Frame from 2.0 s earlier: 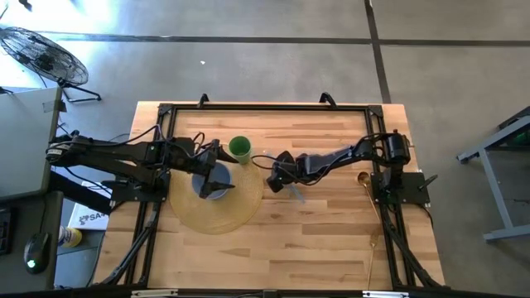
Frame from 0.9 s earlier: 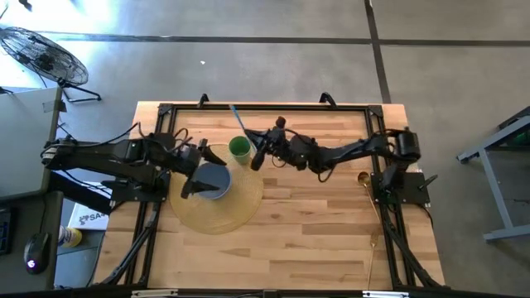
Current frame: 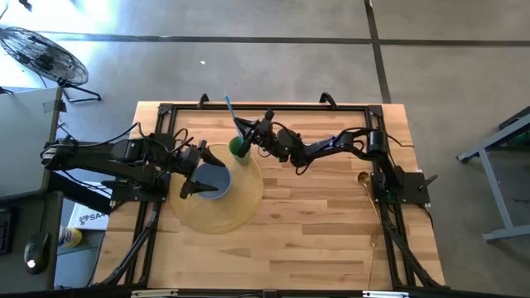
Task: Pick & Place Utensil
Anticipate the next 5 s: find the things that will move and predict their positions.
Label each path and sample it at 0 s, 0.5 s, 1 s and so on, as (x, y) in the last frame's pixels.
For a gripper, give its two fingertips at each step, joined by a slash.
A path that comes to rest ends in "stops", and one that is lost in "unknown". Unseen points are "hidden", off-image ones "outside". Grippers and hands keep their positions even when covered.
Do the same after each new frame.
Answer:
blue straw: (235, 122) (231, 131) stops
gold spoon: (369, 195) (369, 195) (369, 195) (369, 195) (369, 195) (369, 195) (369, 195) (354, 196) hidden hidden hidden
robot's right gripper: (235, 119)/(235, 118) (233, 129)/(237, 124) (273, 161)/(276, 155) (339, 188)/(344, 183) (360, 193)/(364, 188) (362, 191)/(367, 186) (364, 191)/(368, 186) (347, 194)/(350, 190) (325, 195)/(327, 190) (323, 196)/(325, 191) (322, 197)/(324, 193)

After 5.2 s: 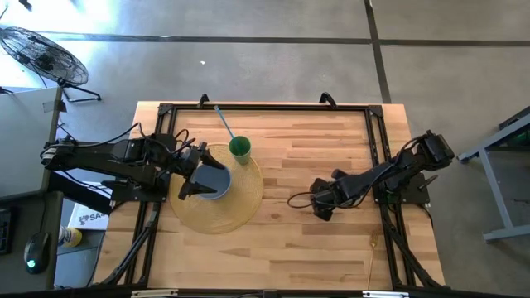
gold spoon: hidden hidden (291, 201) (288, 203) (286, 204) (286, 204) (286, 202) (280, 198) (270, 201) (264, 210) (260, 219)
robot's left gripper: (224, 169)/(217, 191) (224, 169)/(217, 191) (224, 169)/(217, 191) (224, 169)/(217, 191) (224, 169)/(217, 191) (224, 169)/(217, 191) (224, 169)/(217, 191) (230, 169)/(223, 191) (230, 172)/(224, 193) (239, 182)/(235, 199) (250, 186)/(249, 200)
robot's right gripper: (322, 198)/(323, 195) (312, 201)/(312, 201) (285, 202)/(285, 202) (276, 204)/(276, 203) (274, 204)/(275, 201) (274, 203)/(274, 201) (274, 201)/(274, 201) (270, 195)/(270, 195) (259, 203)/(259, 202) (252, 219)/(251, 219) (254, 231)/(254, 231)

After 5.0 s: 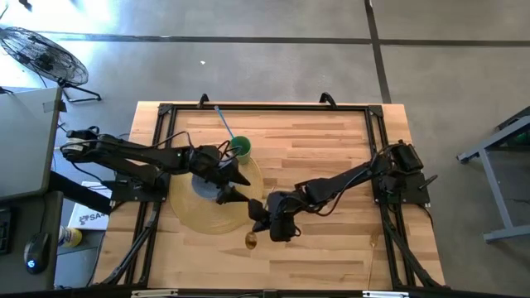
gold spoon: (260, 219) (261, 222) (261, 224) (264, 229) (263, 222) (261, 218) (259, 216) (258, 213) (245, 204) (222, 182) (211, 170)
robot's left gripper: (250, 186)/(249, 200) (256, 186)/(257, 198) (256, 186)/(261, 199) (263, 190)/(267, 202) (265, 187)/(269, 200) (266, 186)/(270, 195) (268, 189)/(269, 192) (269, 190)/(269, 191) (261, 190)/(261, 190) (223, 158)/(223, 158) (207, 147)/(208, 147)
robot's right gripper: (254, 231)/(254, 231) (255, 234)/(254, 233) (256, 240)/(256, 240) (260, 240)/(259, 240) (259, 235)/(259, 235) (257, 230)/(257, 230) (256, 228)/(256, 228) (256, 228)/(255, 228) (250, 219)/(247, 217) (251, 215)/(249, 213) (253, 210)/(252, 209)

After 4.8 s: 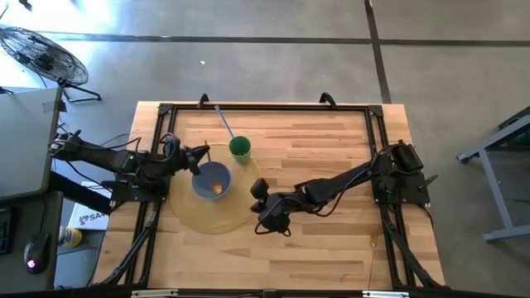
robot's right gripper: (252, 211)/(251, 209) (253, 210)/(252, 209) (254, 210)/(253, 208) (254, 210)/(253, 208) (254, 210)/(253, 208) (255, 207)/(254, 204) (255, 207)/(254, 204) (257, 203)/(256, 200) (286, 213)/(286, 211) (329, 231)/(332, 226) (362, 257)/(370, 247)

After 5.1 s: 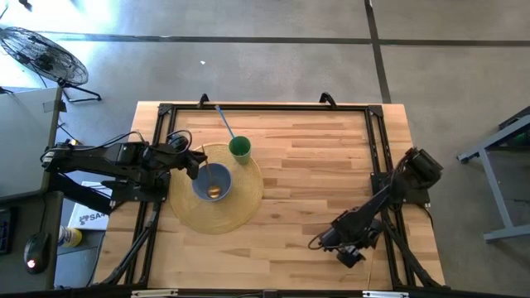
gold fork: (371, 259) (370, 259) (365, 259) (353, 253) (320, 225) (286, 209) (281, 210) (279, 210) (277, 210) (279, 202) (282, 193)
robot's right gripper: (365, 259)/(373, 249) (368, 262)/(376, 255) (362, 258)/(367, 255) (354, 254)/(355, 253) (320, 219)/(320, 218) (282, 211)/(282, 210) (277, 209)/(278, 209) (275, 211)/(275, 209) (273, 209)/(273, 208) (278, 198)/(278, 198) (280, 184)/(281, 184)

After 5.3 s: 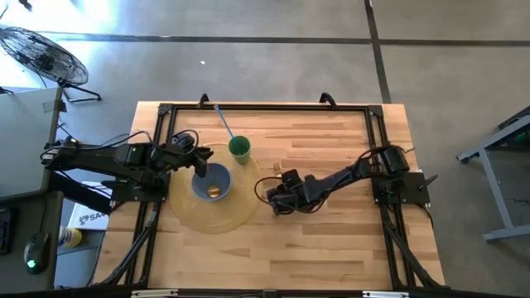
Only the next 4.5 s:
robot's left gripper: (210, 149)/(213, 152) (225, 154)/(227, 157) (230, 159)/(232, 162) (230, 163)/(232, 167) (229, 164)/(231, 168) (229, 164)/(231, 168) (232, 166)/(233, 169) (246, 178)/(248, 182) (265, 199)/(268, 204) (273, 195)/(282, 203)
robot's right gripper: (280, 185)/(286, 183) (293, 197)/(296, 191) (290, 206)/(293, 200) (282, 210)/(284, 203) (280, 210)/(282, 203) (284, 216)/(285, 209) (273, 215)/(274, 208) (276, 205)/(277, 197) (300, 192)/(303, 185) (305, 202)/(307, 195)

